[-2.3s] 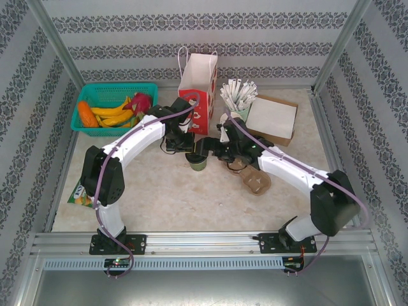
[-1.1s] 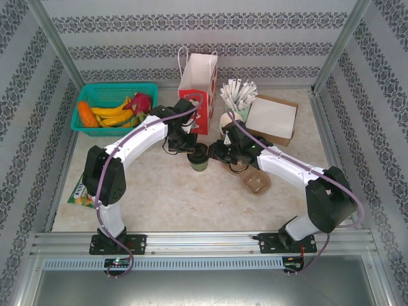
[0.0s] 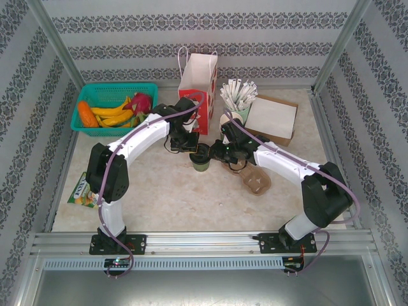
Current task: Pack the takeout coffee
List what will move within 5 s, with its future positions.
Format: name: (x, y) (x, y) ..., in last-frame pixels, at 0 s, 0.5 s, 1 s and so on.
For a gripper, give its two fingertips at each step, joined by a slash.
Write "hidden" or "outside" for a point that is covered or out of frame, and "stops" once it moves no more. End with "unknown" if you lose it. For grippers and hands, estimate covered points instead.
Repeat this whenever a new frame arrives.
green coffee cup with black lid: (201, 157) (200, 157) (194, 161) (193, 165) (194, 166) (195, 166) (195, 166) (195, 167) (196, 168) (193, 159) (193, 157)
robot's right gripper: (212, 157)/(215, 158) (211, 157)/(215, 158) (210, 154)/(218, 156) (206, 154)/(213, 156) (203, 155)/(209, 157) (203, 156)/(208, 157) (202, 155)/(207, 157) (194, 152)/(202, 154) (194, 152)/(204, 155) (205, 158)/(223, 158) (199, 163)/(216, 161)

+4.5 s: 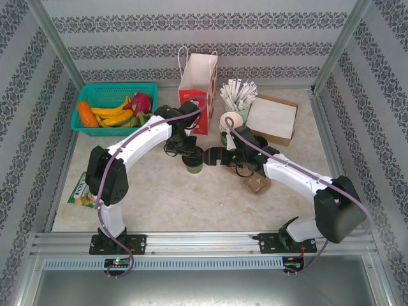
robot's right gripper: (205, 157)/(223, 158) (199, 163)/(216, 161) (200, 159)/(218, 158) (199, 156)/(216, 155) (199, 157)/(216, 155) (196, 161)/(212, 157) (193, 161)/(209, 156) (203, 156)/(219, 155) (212, 152)/(229, 153) (204, 148)/(220, 150) (202, 152)/(215, 155)

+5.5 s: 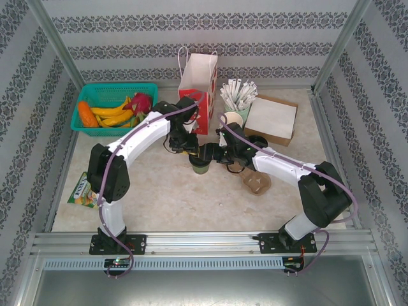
green coffee cup with black lid: (200, 160) (200, 160) (200, 160) (200, 160) (200, 160) (204, 158) (221, 155) (252, 150) (275, 143) (269, 133) (259, 123)
cardboard box of white napkins: (271, 120) (271, 120) (271, 120) (271, 120) (271, 120) (271, 120) (271, 120) (271, 120) (270, 119) (271, 115) (273, 108)
robot's left gripper: (189, 154)/(194, 154) (161, 149)/(178, 144) (158, 160)/(179, 153) (161, 161)/(182, 154) (162, 162)/(183, 155) (162, 162)/(183, 155) (160, 159)/(181, 152) (160, 157)/(180, 149) (161, 154)/(181, 146) stops
robot's right gripper: (201, 154)/(214, 157) (196, 155)/(214, 154) (194, 154)/(214, 149) (192, 156)/(212, 151) (193, 159)/(211, 155) (194, 159)/(210, 155) (212, 149)/(228, 148) (248, 144)/(266, 147) (271, 134)/(288, 140) (266, 127)/(281, 134) (253, 115)/(268, 122)

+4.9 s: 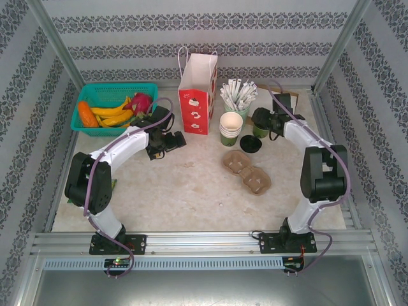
red and white paper bag: (198, 94) (198, 94) (198, 94) (198, 94) (198, 94) (198, 94) (198, 94) (198, 94) (196, 97) (191, 114) (196, 145)
robot's left gripper: (161, 154)/(181, 146) (161, 152)/(181, 143) (161, 151)/(181, 143) (165, 134)/(185, 125) (161, 94)/(184, 86) (164, 87)/(185, 86) (178, 84)/(185, 84) (180, 82)/(184, 82) (180, 83)/(180, 83) (171, 100)/(171, 100) (169, 133)/(169, 133)
robot's right gripper: (257, 117)/(271, 124) (250, 114)/(267, 122) (251, 114)/(269, 122) (264, 110)/(285, 119) (282, 115)/(305, 127) (279, 118)/(302, 129) (279, 119)/(301, 129) (278, 121)/(300, 131) (275, 122)/(298, 132) (269, 132)/(289, 142) (260, 142)/(279, 154)

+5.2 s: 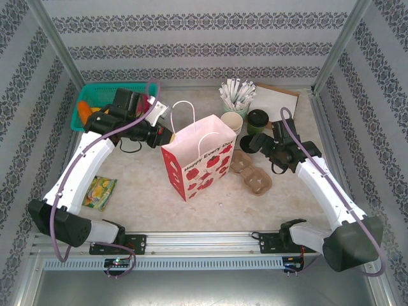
brown pulp cup carrier: (247, 172) (247, 172) (248, 172) (249, 172) (251, 173) (257, 172) (261, 152) (258, 113) (226, 110) (207, 114) (202, 123)
robot's left gripper: (174, 137)/(174, 137) (165, 131)/(179, 142) (159, 124)/(175, 138) (145, 126)/(166, 136) (145, 126)/(166, 136) (144, 125)/(165, 134) (148, 122)/(168, 130) (169, 115)/(184, 124) (180, 116)/(185, 119) (182, 118)/(184, 119) (181, 118)/(181, 118)
robot's right gripper: (256, 145)/(275, 158) (247, 159)/(264, 174) (242, 167)/(255, 181) (243, 167)/(252, 178) (246, 168)/(252, 175) (256, 168)/(260, 171) (268, 153)/(272, 156) (255, 110)/(260, 112) (220, 112)/(224, 114) (199, 113)/(203, 115) (199, 122)/(202, 124)

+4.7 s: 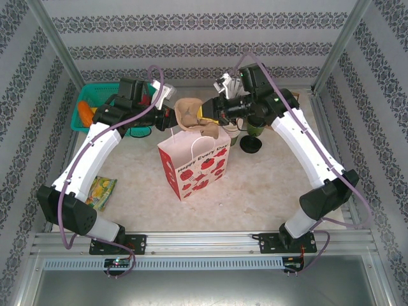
brown pulp cup carrier: (202, 118) (202, 126) (200, 139) (198, 146) (198, 150) (197, 153) (196, 154) (196, 157) (197, 160) (197, 162) (198, 157)
robot's left gripper: (182, 118)/(183, 118) (180, 117)/(181, 118) (179, 116)/(180, 116) (177, 111)/(177, 111) (175, 108)/(176, 108) (177, 108)/(178, 108) (176, 108)/(176, 108) (178, 107)/(179, 107) (166, 105)/(180, 109) (158, 117)/(176, 131) (181, 135)/(190, 158)
robot's right gripper: (198, 116)/(201, 119) (198, 127)/(202, 129) (200, 141)/(204, 141) (199, 144)/(205, 144) (200, 153)/(204, 152) (197, 155)/(202, 154) (197, 152)/(202, 150) (197, 162)/(202, 160) (198, 163)/(203, 161) (199, 163)/(204, 161) (200, 156)/(206, 155)

